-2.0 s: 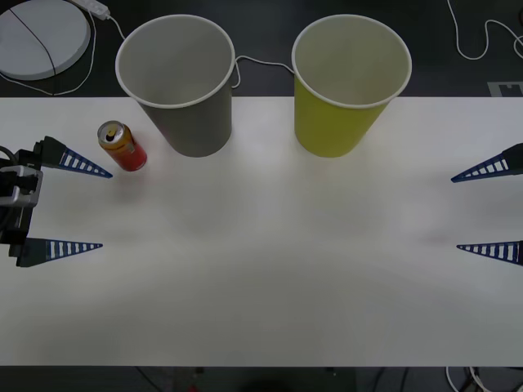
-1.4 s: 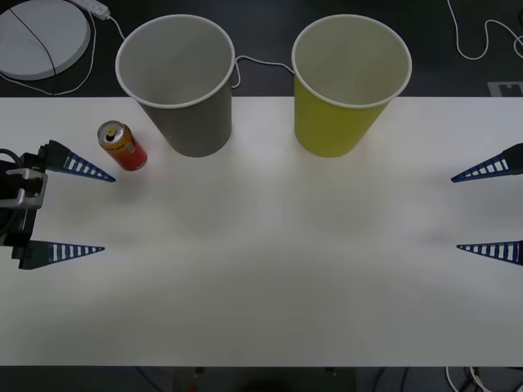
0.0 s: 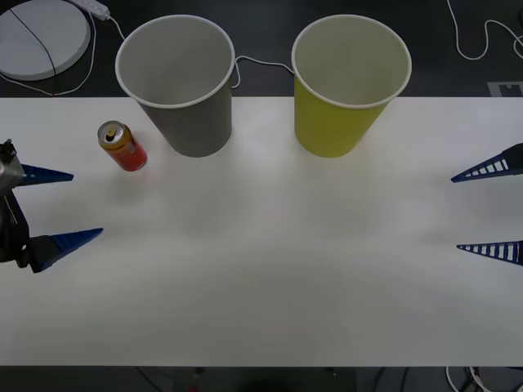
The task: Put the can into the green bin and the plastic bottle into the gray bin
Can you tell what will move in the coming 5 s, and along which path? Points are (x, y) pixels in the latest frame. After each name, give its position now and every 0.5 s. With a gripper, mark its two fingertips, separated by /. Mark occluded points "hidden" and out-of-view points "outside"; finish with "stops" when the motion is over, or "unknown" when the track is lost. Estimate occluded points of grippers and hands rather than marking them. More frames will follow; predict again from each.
robot's left gripper: (99, 232)/(75, 181) (109, 204)/(64, 171) (107, 194)/(59, 173) (105, 191)/(55, 175) (112, 194)/(64, 180) (125, 187)/(79, 175) (133, 177)/(88, 166) (140, 165)/(95, 156) (149, 157)/(104, 148) (153, 150)/(109, 141) (152, 147)/(115, 140)

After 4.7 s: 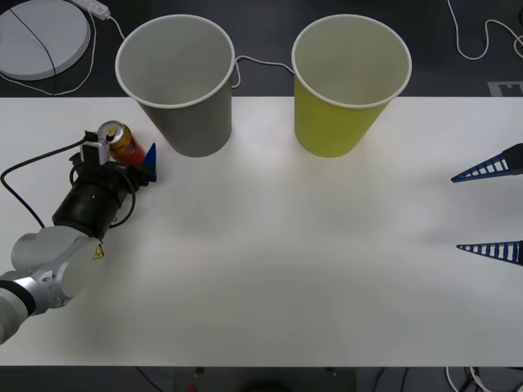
orange and red drink can: (123, 146) (123, 145) (121, 145) (102, 153) (75, 155) (66, 154) (72, 157) (78, 148) (109, 118) (155, 66) (219, 37)
robot's left gripper: (155, 148)/(111, 139) (144, 145)/(123, 141) (137, 145)/(127, 143) (120, 154)/(110, 151) (93, 157)/(81, 154) (86, 160)/(74, 154) (90, 168)/(80, 160) (94, 163)/(86, 153) (119, 136)/(111, 124) (168, 92)/(161, 78) (229, 48)/(222, 35)

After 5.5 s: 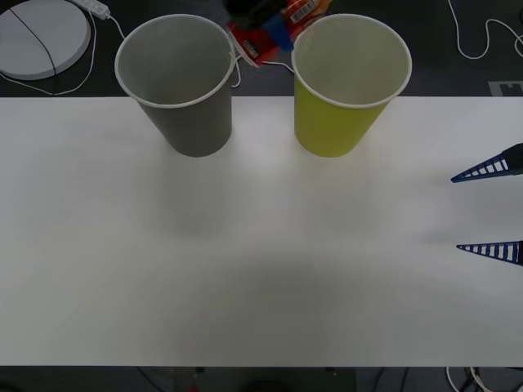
orange and red drink can: (281, 16) (336, 2) (369, 2) (372, 22) (369, 47) (334, 92) (328, 101) stops
robot's left gripper: (282, 42)/(275, 30) (342, 17)/(333, 6) (375, 14)/(366, 3) (385, 21)/(375, 10) (398, 35)/(365, 1) (384, 35)/outside (324, 49)/(291, 2) (234, 76)/(213, 22) (179, 102)/(161, 37) (126, 161)/(123, 92) (99, 211)/(106, 142)

